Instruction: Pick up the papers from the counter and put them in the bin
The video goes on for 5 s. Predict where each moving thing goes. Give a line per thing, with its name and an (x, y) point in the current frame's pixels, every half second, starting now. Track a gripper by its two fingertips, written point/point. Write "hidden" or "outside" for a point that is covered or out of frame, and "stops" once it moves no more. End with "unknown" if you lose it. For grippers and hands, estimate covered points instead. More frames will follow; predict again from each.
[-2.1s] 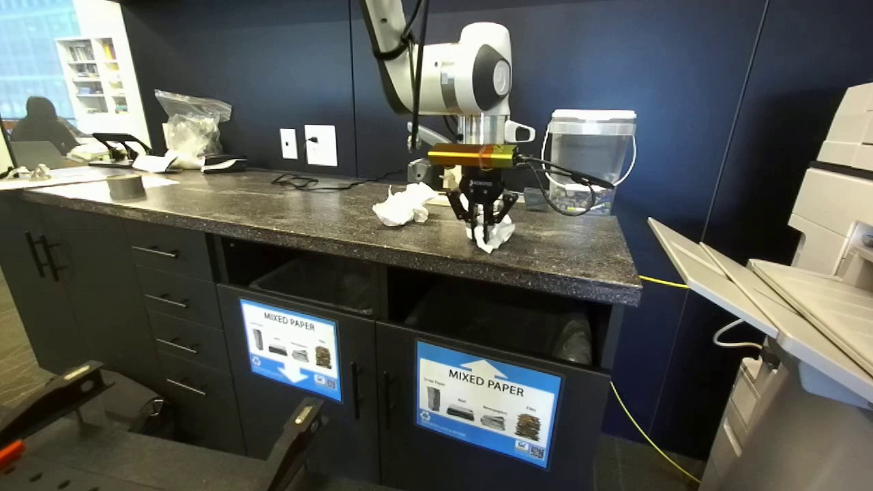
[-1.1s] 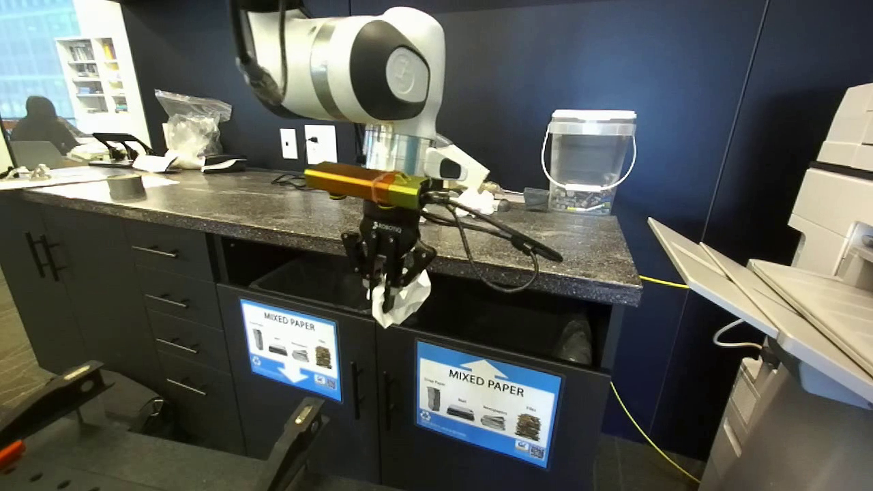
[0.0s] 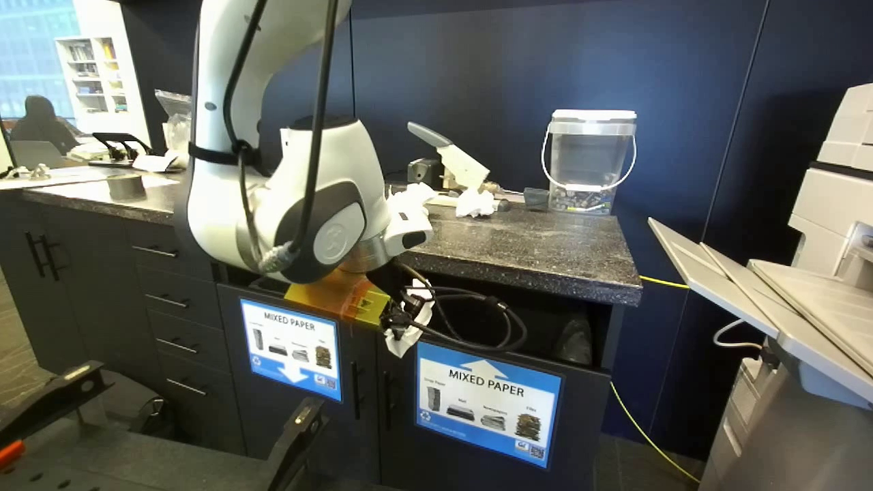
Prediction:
crumpled white paper: (408, 318) (433, 320) (457, 312) (460, 311) (457, 307) hidden hidden hidden hidden hidden hidden
gripper: (397, 333)/(387, 331) (421, 342)/(412, 339) (449, 329)/(442, 327) (452, 329)/(446, 327) (449, 325)/(443, 323) (443, 327)/(437, 325) (451, 330)/(437, 326) (473, 329)/(440, 317) (476, 318)/(440, 305) (462, 319)/(424, 308) (445, 308)/(402, 301)

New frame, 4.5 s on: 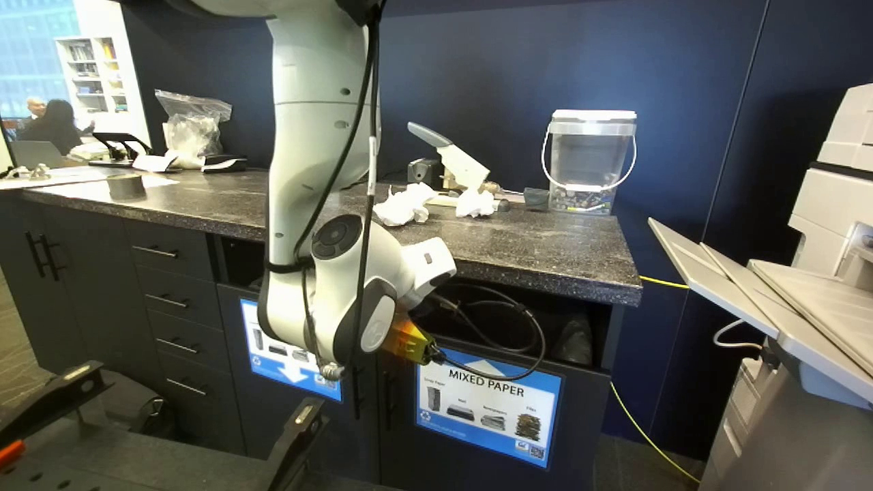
gripper: (463, 320)/(425, 308) (446, 310)/(403, 302) (448, 253)/(402, 249) (465, 184)/(421, 185) (487, 174)/(446, 174) (510, 185)/(471, 182) (505, 191)/(468, 187) (498, 196)/(464, 196) (493, 200)/(459, 202) (488, 205)/(458, 208) (480, 208)/(468, 209)

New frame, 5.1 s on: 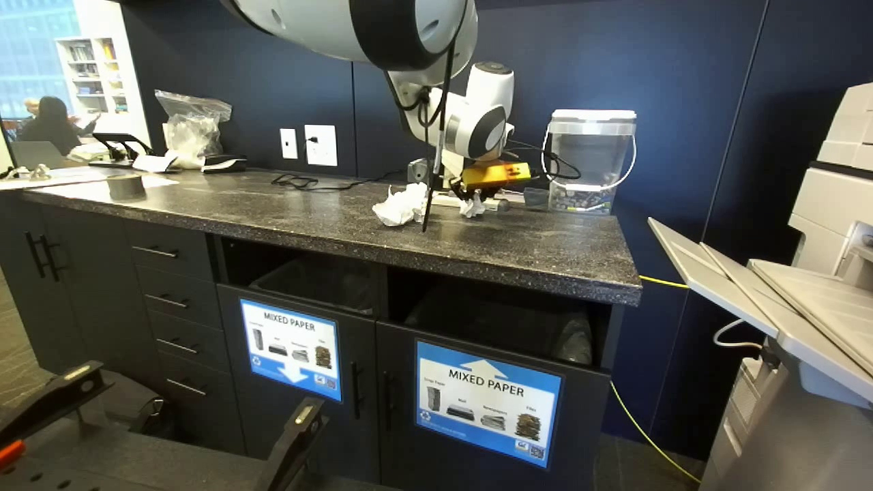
crumpled white paper: (472, 205) (480, 208) (489, 211) (497, 216) (501, 224) (488, 228) (462, 237) (433, 273) (415, 297) (415, 304) (426, 304)
gripper: (479, 208)/(471, 209) (480, 212)/(475, 213) (489, 216)/(485, 217) (505, 222)/(500, 224) (508, 231)/(502, 231) (492, 238)/(486, 238) (464, 250)/(458, 249) (430, 289)/(423, 287) (412, 307)/(406, 305) (412, 314)/(407, 312) (424, 319)/(419, 316)

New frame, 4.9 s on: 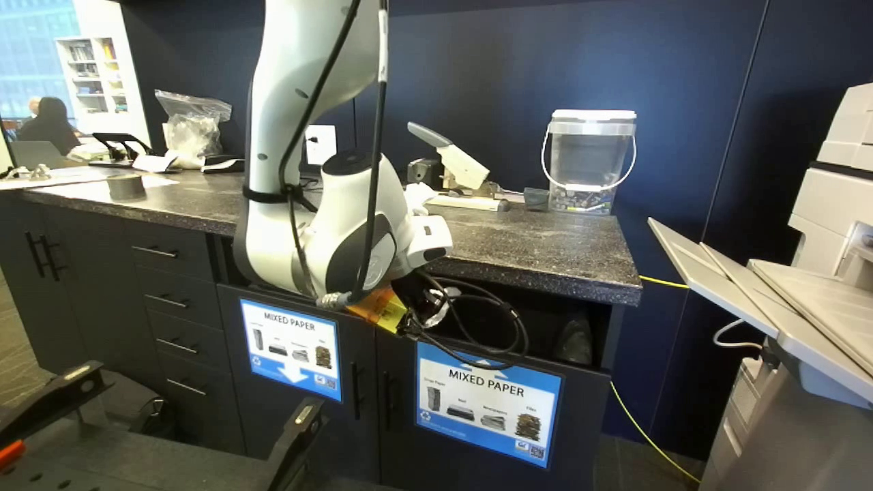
crumpled white paper: (424, 304) (432, 305) (441, 311) hidden hidden hidden hidden hidden hidden hidden hidden
gripper: (422, 318)/(417, 316) (429, 313)/(425, 311) (439, 317)/(435, 314) (447, 317)/(443, 314) (452, 317)/(447, 312) (461, 320)/(439, 302) (463, 322)/(433, 302) (463, 320)/(430, 305) (442, 324)/(404, 313) (438, 297)/(394, 291) (430, 212)/(385, 209)

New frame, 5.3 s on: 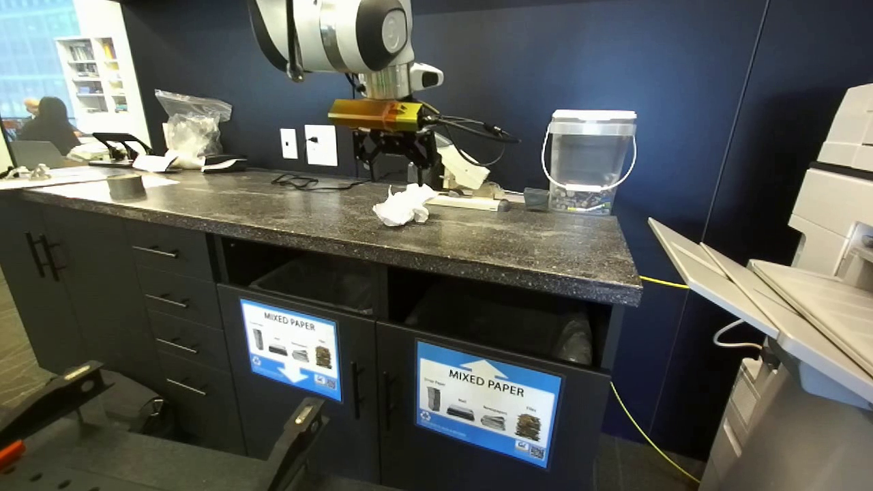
crumpled white paper: (404, 206) (404, 206) (403, 206) (401, 207) (400, 210) (404, 209) (413, 213) (424, 223) (419, 246) (397, 281) (396, 303)
gripper: (420, 184)/(378, 180) (423, 182)/(384, 177) (428, 201)/(391, 196) (428, 212)/(392, 207) (426, 220)/(401, 217) (421, 219)/(416, 219) (431, 223)/(426, 223) (447, 234)/(441, 234) (452, 251)/(446, 250) (423, 296)/(416, 295) (426, 316)/(421, 315)

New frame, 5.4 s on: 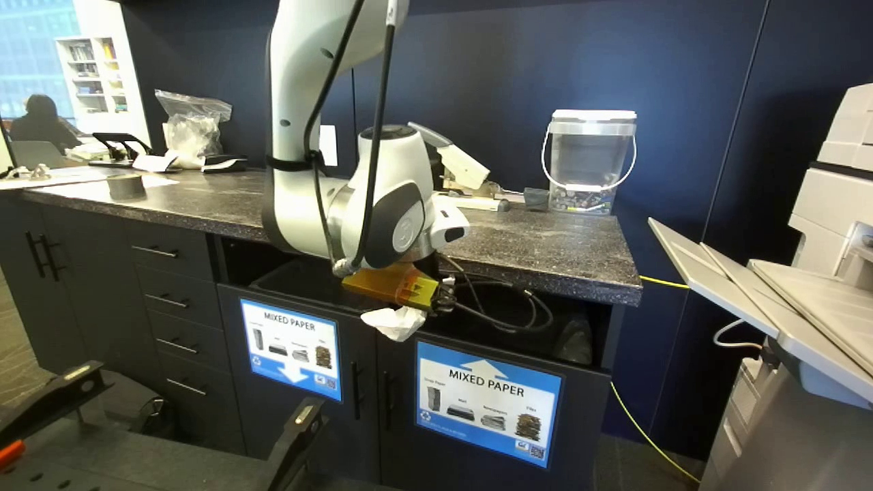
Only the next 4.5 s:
crumpled white paper: (396, 321) (417, 315) (441, 315) (447, 316) hidden hidden hidden hidden hidden hidden
gripper: (427, 318)/(422, 317) (445, 310)/(440, 308) (459, 317)/(455, 314) (471, 316)/(467, 313) (474, 313)/(470, 309) (480, 312)/(468, 300) (481, 320)/(450, 300) (474, 326)/(437, 315) (468, 316)/(429, 313) (465, 320)/(421, 322)

